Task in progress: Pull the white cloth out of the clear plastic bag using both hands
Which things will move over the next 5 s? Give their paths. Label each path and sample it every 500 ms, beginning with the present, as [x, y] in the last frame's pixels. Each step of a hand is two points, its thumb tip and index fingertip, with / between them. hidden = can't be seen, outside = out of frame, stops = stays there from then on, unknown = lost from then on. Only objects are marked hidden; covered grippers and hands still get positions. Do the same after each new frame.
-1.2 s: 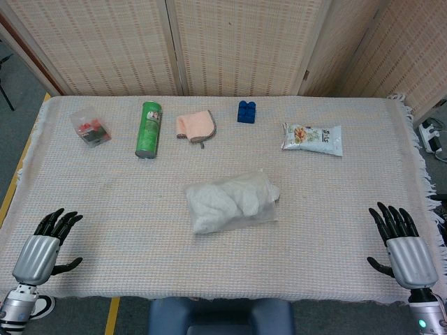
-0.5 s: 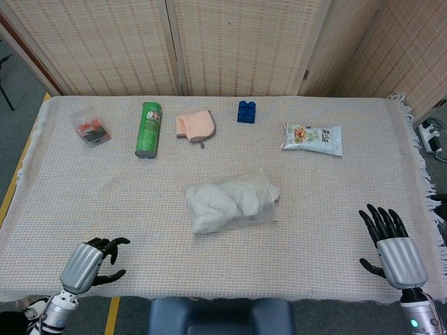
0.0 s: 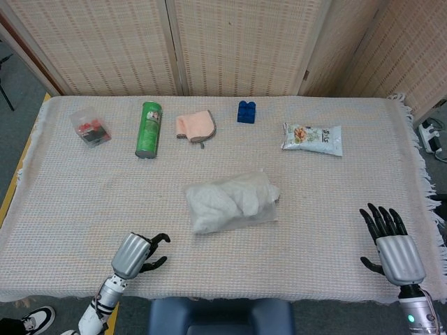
clear plastic bag: [231, 202] [231, 202] [232, 202] [233, 201] [232, 202] [228, 204] [226, 204] [224, 204] [224, 203] [223, 203] [208, 199]
white cloth: [232, 201] [232, 201] [233, 201] [234, 201] [232, 202] [229, 203] [227, 204] [226, 203] [226, 203] [226, 202] [246, 202]
left robot hand: [166, 258]/[170, 241] [184, 246]/[188, 232] [193, 239]/[195, 228] [197, 234]/[198, 228] [194, 232]/[196, 228] [190, 232]/[191, 229] [187, 231]/[188, 227] [185, 229]/[186, 225] [184, 226]/[185, 223] [182, 224]/[183, 221] [163, 219]/[164, 215]
right robot hand: [361, 258]/[360, 209] [363, 258]/[362, 209] [364, 258]/[364, 209] [365, 258]/[363, 209] [357, 250]/[355, 203] [323, 224]/[319, 194] [290, 208]/[285, 190] [274, 204]/[273, 194] [270, 200]/[269, 195] [274, 197]/[273, 192] [302, 191]/[301, 186]

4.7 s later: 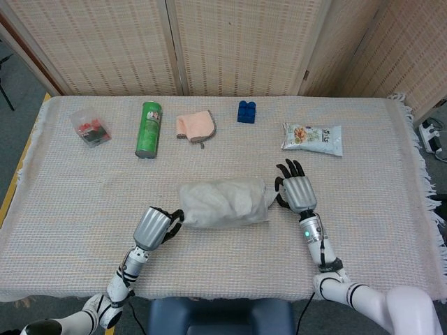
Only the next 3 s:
clear plastic bag: [223, 203] [198, 196] [174, 195] [169, 201] stops
white cloth: [226, 202] [259, 202] [290, 199] [299, 198] stops
left robot hand: [180, 223]/[182, 221] [151, 215]/[152, 212] [126, 212]/[126, 208] [123, 221]/[126, 193] [122, 237]/[128, 195] [95, 256]/[96, 211] [75, 267]/[71, 223]
right robot hand: [277, 195]/[277, 191] [318, 188]/[318, 182] [355, 183]/[356, 177] [365, 184]/[365, 164] [365, 216]/[366, 173] [367, 245]/[369, 198] [369, 262]/[372, 214]

